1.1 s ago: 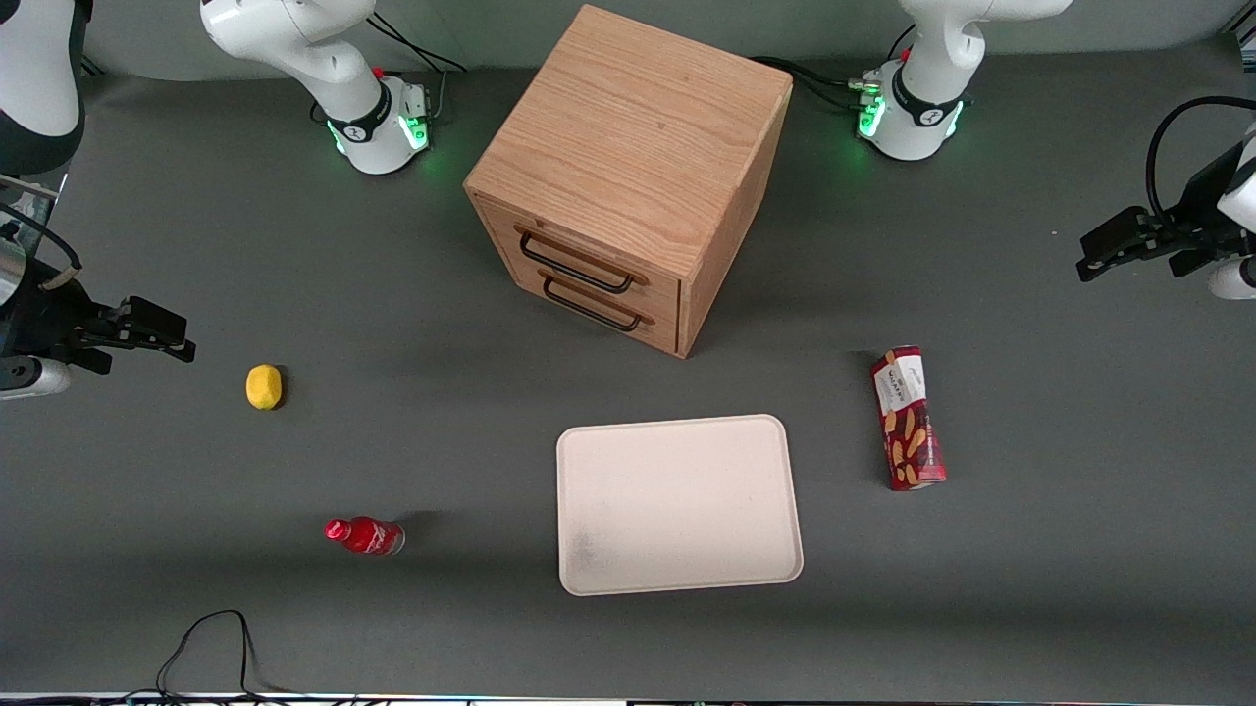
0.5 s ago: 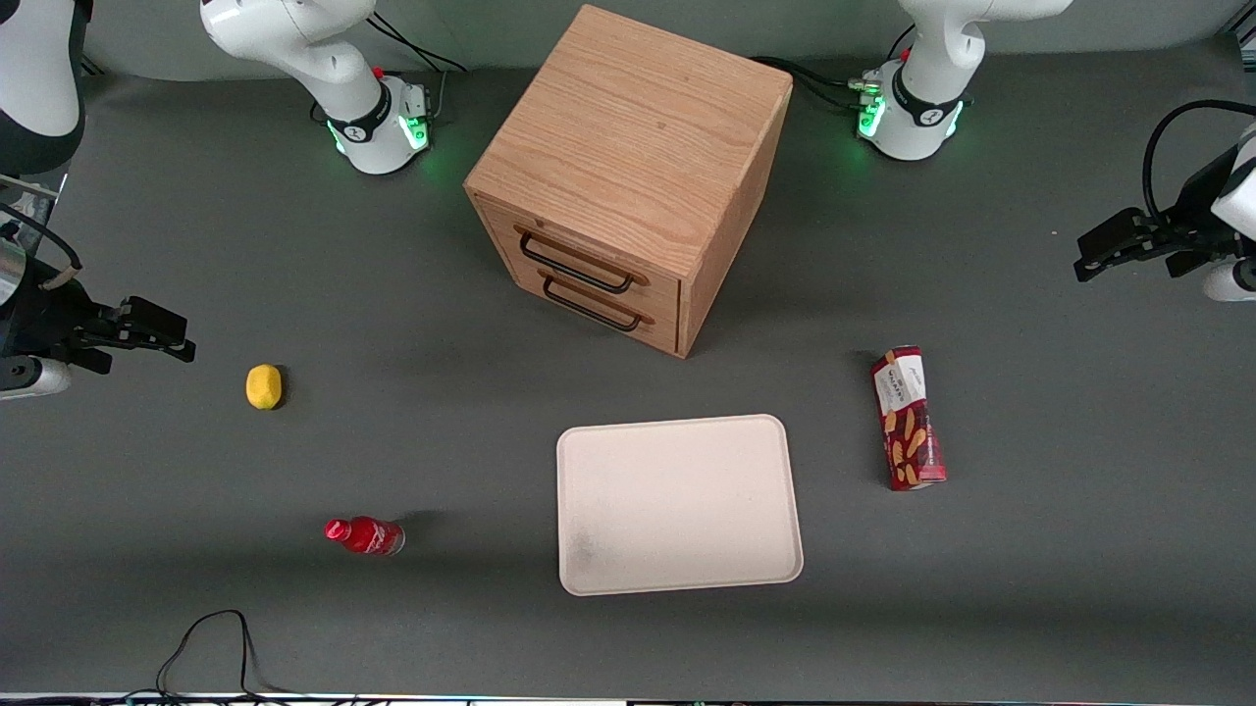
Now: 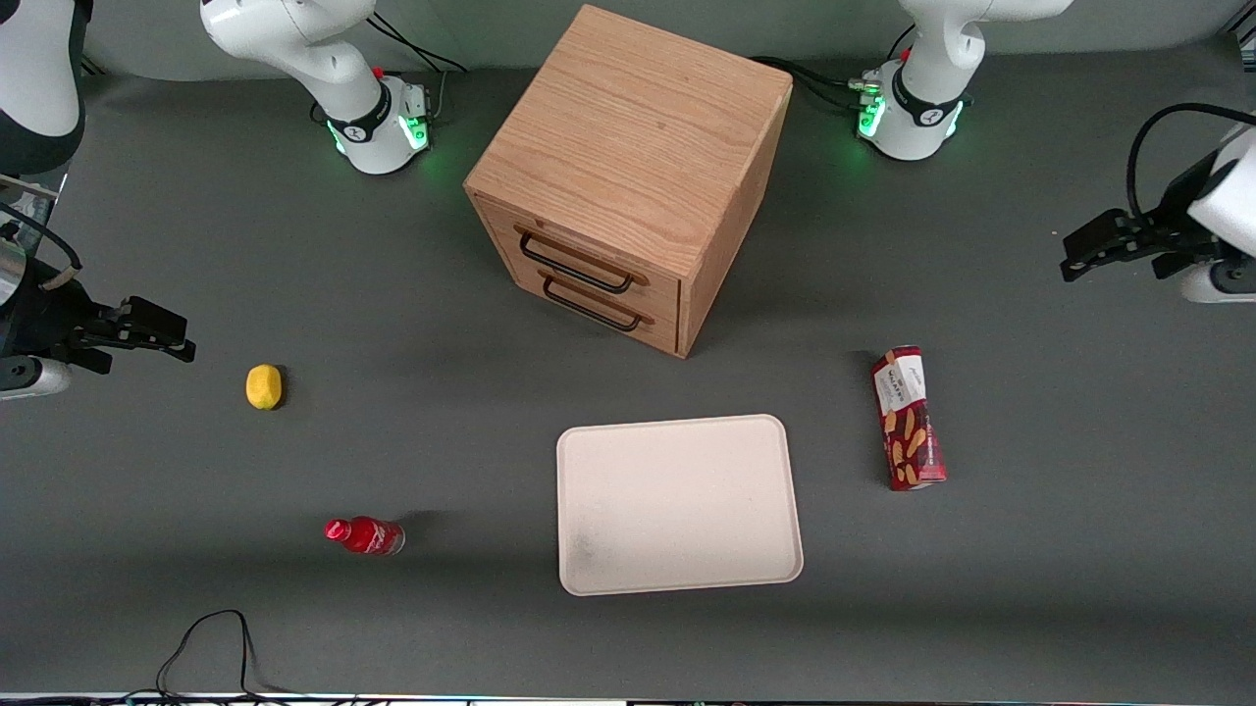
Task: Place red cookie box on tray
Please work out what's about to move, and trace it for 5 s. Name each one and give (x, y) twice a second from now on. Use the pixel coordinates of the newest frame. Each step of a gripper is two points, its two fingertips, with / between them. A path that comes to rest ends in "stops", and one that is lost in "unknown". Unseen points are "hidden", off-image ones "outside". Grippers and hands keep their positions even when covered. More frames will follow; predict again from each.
red cookie box: (909, 418) (909, 418) (909, 418) (909, 418) (909, 418) (909, 418) (909, 418) (923, 411) (939, 402) (955, 389) (950, 400)
gripper: (1066, 275)/(1151, 272) (972, 290)/(1053, 289) (968, 306)/(1047, 305) (929, 368)/(998, 365) (895, 403)/(954, 400) (878, 420)/(934, 418) (896, 425)/(929, 425) (914, 425)/(916, 425) (954, 405)/(956, 405) (965, 397)/(967, 396) (960, 408)/(962, 408)

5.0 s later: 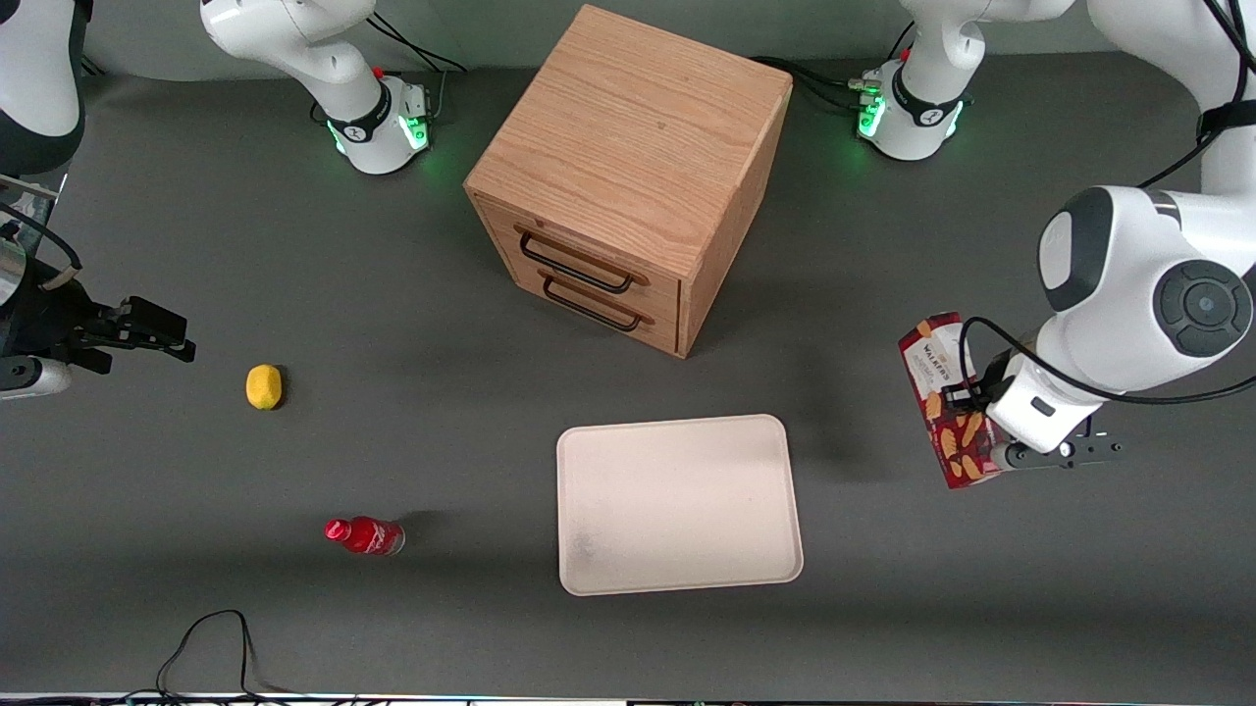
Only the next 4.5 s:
red cookie box: (950, 400) (870, 425) (787, 438) (779, 461) (775, 477) stops
gripper: (960, 408)/(962, 408) (874, 438)/(877, 437) (788, 448)/(791, 447) (779, 469)/(781, 469) (770, 487)/(772, 487) (767, 489)/(781, 489) (760, 481)/(821, 482) (808, 414)/(886, 411) (926, 387)/(1010, 377) (1064, 370)/(1149, 364)

